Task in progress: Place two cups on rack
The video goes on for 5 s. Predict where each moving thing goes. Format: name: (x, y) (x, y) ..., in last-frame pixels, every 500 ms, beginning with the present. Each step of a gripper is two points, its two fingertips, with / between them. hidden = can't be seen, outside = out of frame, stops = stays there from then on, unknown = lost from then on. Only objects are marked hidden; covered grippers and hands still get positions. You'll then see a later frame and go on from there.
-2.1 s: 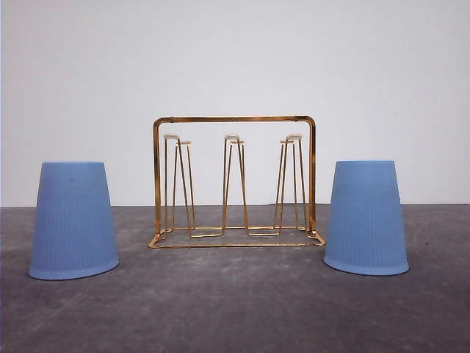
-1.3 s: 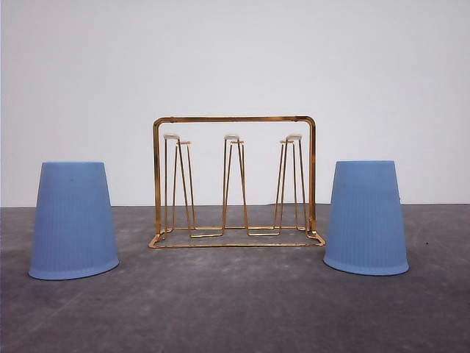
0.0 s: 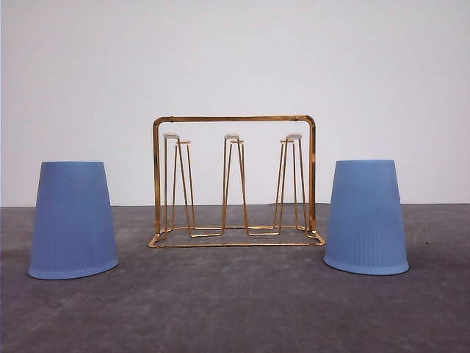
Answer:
blue ribbed cup: (73, 221) (73, 221) (73, 221) (76, 217) (86, 199) (136, 96) (161, 136) (164, 174) stops
blue ribbed cup: (366, 218) (366, 218) (366, 218) (366, 218) (366, 218) (366, 218) (366, 218) (366, 218) (366, 218) (361, 199) (335, 88)
left gripper: outside (25, 87)/(0, 110) (86, 109)/(23, 132) (106, 154)/(42, 166) (124, 176)/(60, 180) (165, 75)/(111, 85) (187, 101)/(138, 108) (184, 81)/(137, 93) (112, 56)/(65, 69) (42, 137)/(0, 143) (55, 133)/(0, 140)
right gripper: outside (450, 110)/(469, 132) (441, 107)/(469, 131) (442, 107)/(469, 131) (442, 107)/(469, 131) (442, 107)/(469, 131) (431, 101)/(467, 125) (395, 90)/(455, 114) (342, 152)/(401, 165) (328, 188)/(389, 189) (306, 77)/(361, 83)

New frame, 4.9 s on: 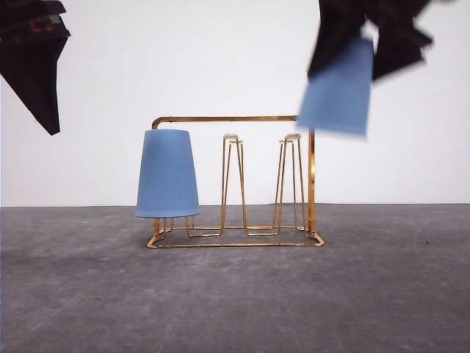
blue ribbed cup: (339, 88) (309, 94) (299, 151) (294, 174) stops
left gripper: (55, 133)/(0, 140) (56, 133)/(0, 139) (57, 133)/(0, 138) (48, 128)/(2, 136) (26, 126)/(0, 134) outside outside outside outside outside outside
right gripper: (310, 76)/(366, 82) (283, 84)/(334, 90) (274, 125)/(324, 133) (332, 108)/(384, 116) (416, 79)/(469, 87) outside outside outside outside outside outside

